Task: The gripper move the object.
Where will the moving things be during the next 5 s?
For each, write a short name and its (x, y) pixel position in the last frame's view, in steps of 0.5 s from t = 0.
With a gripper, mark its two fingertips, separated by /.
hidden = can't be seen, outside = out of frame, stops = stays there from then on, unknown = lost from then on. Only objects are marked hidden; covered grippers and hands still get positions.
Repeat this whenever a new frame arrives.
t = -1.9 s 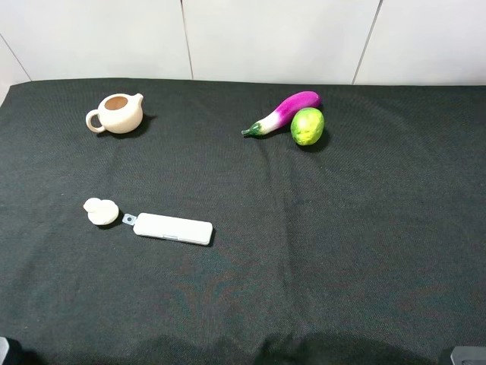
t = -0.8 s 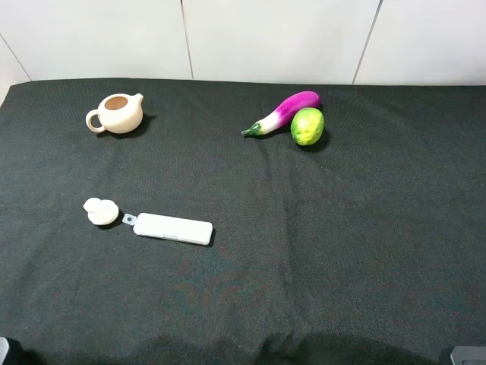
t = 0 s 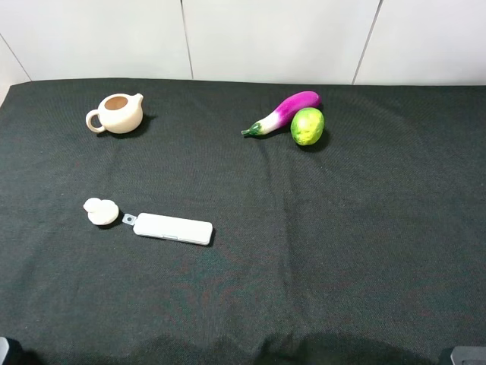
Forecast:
black robot gripper: outside outside outside outside (3, 128)/(36, 136) (24, 110)/(71, 118) (76, 93)/(115, 106) (94, 97)/(129, 109) (106, 101)/(140, 113) (114, 108)/(148, 121) (117, 112)/(151, 127)

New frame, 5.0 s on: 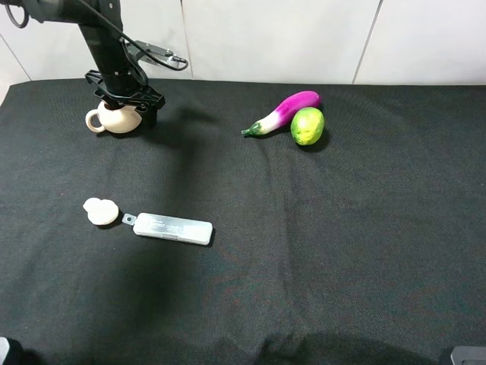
cream teapot: (117, 114) (117, 114) (117, 114) (117, 114) (116, 115) (114, 114) (123, 99) (132, 81) (162, 87) (196, 98) (237, 118)
black robot gripper: (117, 112)/(151, 127) (115, 112)/(148, 129) (116, 114)/(147, 131) (116, 115)/(146, 134) (121, 119)/(140, 132) (124, 121)/(137, 130) (133, 106)/(147, 116) (144, 89)/(158, 99) (173, 97)/(187, 108) (206, 109)/(221, 122) (246, 130)/(259, 145)

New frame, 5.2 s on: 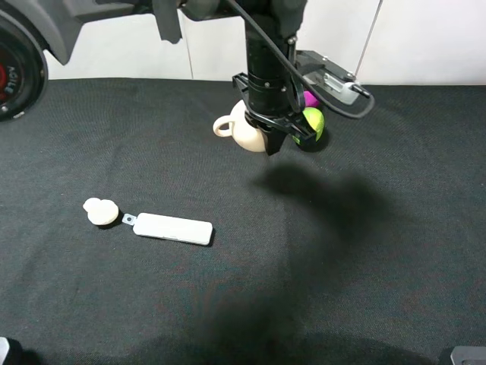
cream teapot: (251, 125) (272, 140) (278, 134) (270, 132) (263, 134) (262, 141) (264, 142) (264, 143) (264, 143) (265, 145) (265, 147)
black robot gripper: (259, 138)/(272, 154) (278, 153)/(292, 172) (283, 148)/(298, 165) (275, 144)/(289, 160) (268, 144)/(281, 159) (267, 149)/(279, 165) (268, 151)/(280, 167) (268, 151)/(281, 167) (268, 151)/(281, 167) (265, 148)/(283, 170) (259, 144)/(287, 174)

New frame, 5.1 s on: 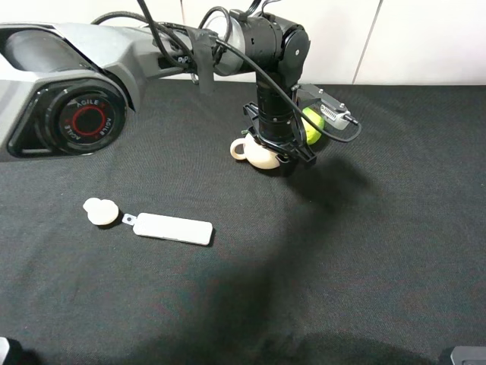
black robot gripper: (258, 143)/(288, 175) (261, 129)/(293, 158) (265, 114)/(298, 142) (267, 97)/(303, 123) (266, 61)/(306, 87) (251, 30)/(294, 55) (208, 15)/(251, 37) (129, 36)/(173, 56) (30, 93)/(73, 109) (0, 133)/(17, 144) outside

